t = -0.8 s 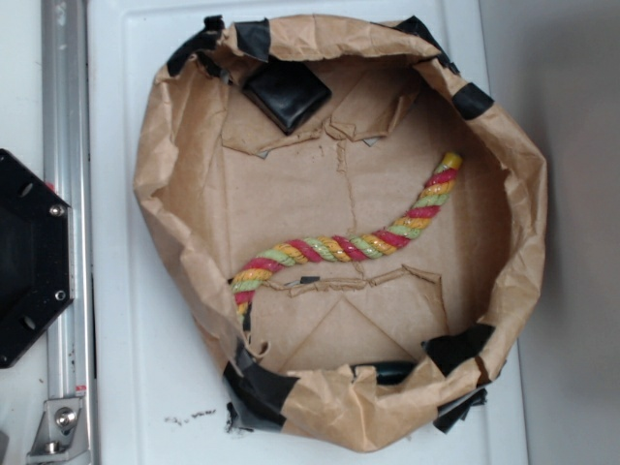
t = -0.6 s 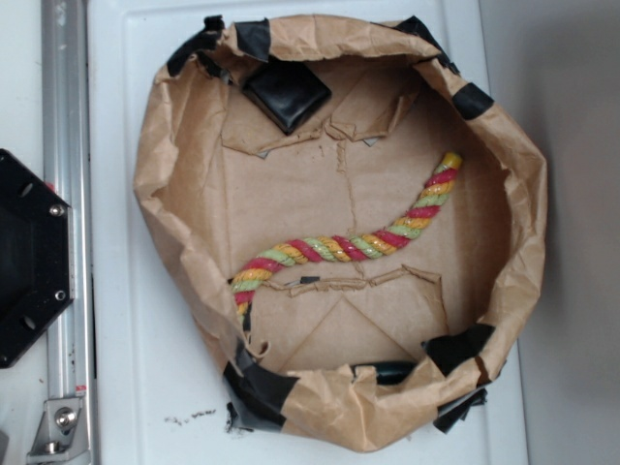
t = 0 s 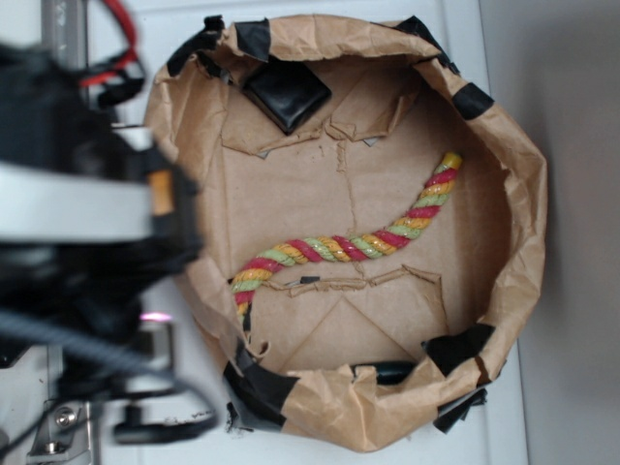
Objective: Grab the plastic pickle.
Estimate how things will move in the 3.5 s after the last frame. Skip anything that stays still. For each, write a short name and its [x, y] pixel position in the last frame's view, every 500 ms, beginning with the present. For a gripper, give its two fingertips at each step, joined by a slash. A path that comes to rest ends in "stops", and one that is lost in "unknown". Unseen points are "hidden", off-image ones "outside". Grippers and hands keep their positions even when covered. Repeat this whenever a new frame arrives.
multicolored twisted rope: [347, 246] [347, 246] [347, 246] [347, 246] [347, 246] [346, 244] [340, 235] [337, 231]
black robot gripper: [131, 179]/[126, 266] [335, 162]/[319, 230] [341, 195]/[316, 266] [365, 246]/[335, 318] [399, 310]/[368, 380] [385, 314]/[372, 374] [372, 284]/[365, 321] [357, 236]/[350, 264]

